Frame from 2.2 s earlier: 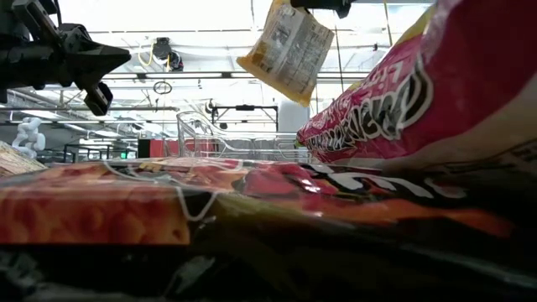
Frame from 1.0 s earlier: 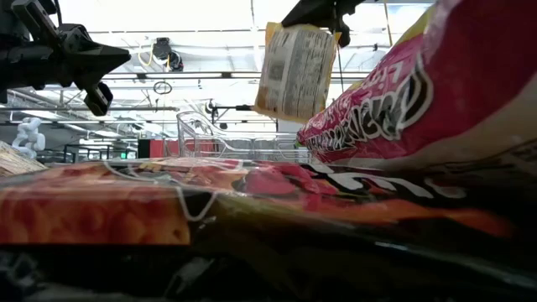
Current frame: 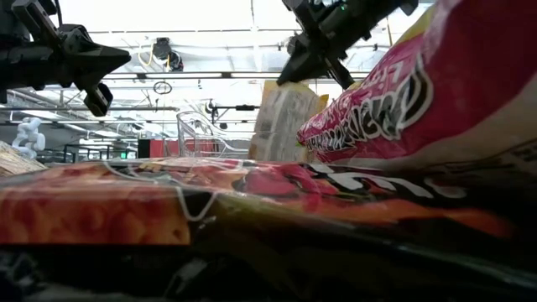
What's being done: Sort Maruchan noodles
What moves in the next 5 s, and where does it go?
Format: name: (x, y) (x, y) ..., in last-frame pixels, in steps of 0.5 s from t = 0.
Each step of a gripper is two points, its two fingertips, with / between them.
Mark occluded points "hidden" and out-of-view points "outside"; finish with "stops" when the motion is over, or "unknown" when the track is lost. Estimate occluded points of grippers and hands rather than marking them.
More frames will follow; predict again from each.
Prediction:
yellow Maruchan noodle packet: (287, 129) (305, 144) (306, 147) (308, 149) (310, 152) (315, 157) (315, 157) (317, 152) stops
robot's right gripper: (278, 86)/(278, 86) (290, 105)/(290, 105) (293, 109)/(293, 109) (293, 111)/(293, 111) (296, 118)/(296, 118) (301, 135)/(301, 135) (301, 133)/(301, 133) (304, 112)/(304, 112) (304, 115)/(304, 115) (307, 119)/(309, 120) (307, 103)/(311, 107)

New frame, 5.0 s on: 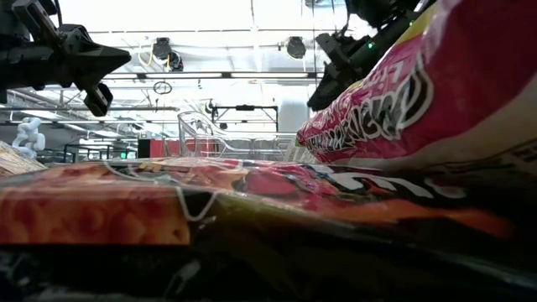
robot's left gripper: (130, 58)/(129, 55) (130, 57)/(129, 54) (124, 24)/(122, 21) (123, 20)/(121, 17) (116, 15)/(113, 11) (104, 8)/(101, 4) (105, 8)/(102, 4) (95, 4)/outside stops
robot's right gripper: (307, 103)/(311, 107) (318, 60)/(321, 62) (337, 53)/(337, 56) (382, 48)/(377, 55) (407, 49)/(399, 61) (445, 7)/(429, 27) (441, 56)/(425, 69) (394, 120)/(382, 131) (363, 137)/(354, 145) (366, 136)/(355, 144) (347, 167)/(337, 172)

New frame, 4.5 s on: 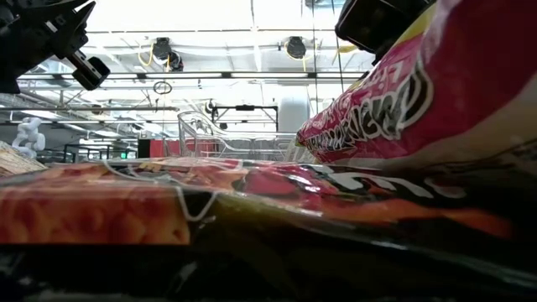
pink Maruchan lime chili shrimp packet: (438, 105) (440, 110) (442, 116) (449, 128) (453, 133) (453, 133) (453, 133) (453, 133) (447, 140) (441, 158) (441, 168)
black Buldak noodle packet: (252, 228) (252, 228) (252, 228) (251, 228) (250, 229) (250, 229) (250, 229) (250, 229) (248, 230) (242, 232) (240, 232)
robot's right gripper: (366, 136)/(355, 144) (347, 167)/(337, 172) (338, 154)/(326, 162) (355, 146)/(340, 156) (352, 141)/(337, 152) (347, 145)/(333, 156) (349, 145)/(334, 155) (343, 147)/(329, 156) (339, 184)/(324, 192) (315, 169)/(301, 178) (400, 135)/(384, 146)

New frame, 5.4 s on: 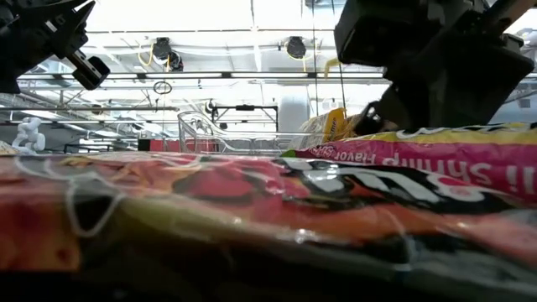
pink Maruchan lime chili shrimp packet: (441, 168) (441, 168) (441, 168) (441, 168) (441, 168) (437, 166) (432, 163) (432, 163) (432, 163) (432, 159) (430, 151)
robot's right gripper: (446, 166)/(430, 175) (427, 165)/(416, 173) (469, 136)/(459, 151) (449, 177)/(445, 187) (455, 168)/(451, 182) (450, 174)/(447, 190) (468, 150)/(464, 170) (434, 162)/(433, 180) (428, 162)/(427, 179) (426, 160)/(426, 178) (426, 145)/(426, 164)

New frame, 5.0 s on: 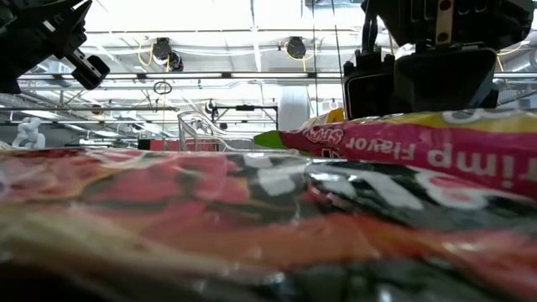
pink Maruchan lime chili shrimp packet: (430, 151) (430, 151) (430, 151) (430, 151) (432, 150) (435, 148) (438, 141) (443, 143) (449, 151) (451, 175) (439, 176)
robot's right gripper: (426, 145)/(426, 164) (436, 141)/(435, 161) (426, 145)/(426, 165) (407, 154)/(408, 172) (432, 150)/(432, 170) (432, 169)/(432, 189) (430, 184)/(429, 204) (433, 191)/(431, 210) (429, 223)/(427, 229) (397, 200)/(397, 200) (338, 159)/(338, 159)

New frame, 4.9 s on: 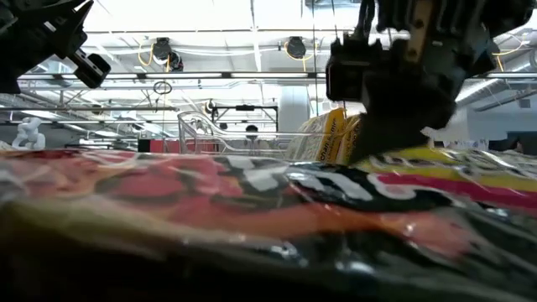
pink Maruchan lime chili shrimp packet: (449, 183) (398, 149) (349, 118) (309, 101) (311, 60) (288, 38) (278, 51) (284, 90) (282, 126) (272, 146) (270, 149)
robot's left gripper: (90, 1)/outside (99, 5)/(95, 1) (109, 11)/(106, 7) (113, 13)/(110, 9) stops
robot's right gripper: (345, 167)/(345, 167) (333, 114)/(333, 114) (327, 61)/(327, 61) (322, 17)/(322, 17) outside outside (289, 15)/(289, 15) (293, 48)/(293, 48) (284, 92)/(284, 92) (276, 111)/(276, 111) (281, 126)/(281, 126)

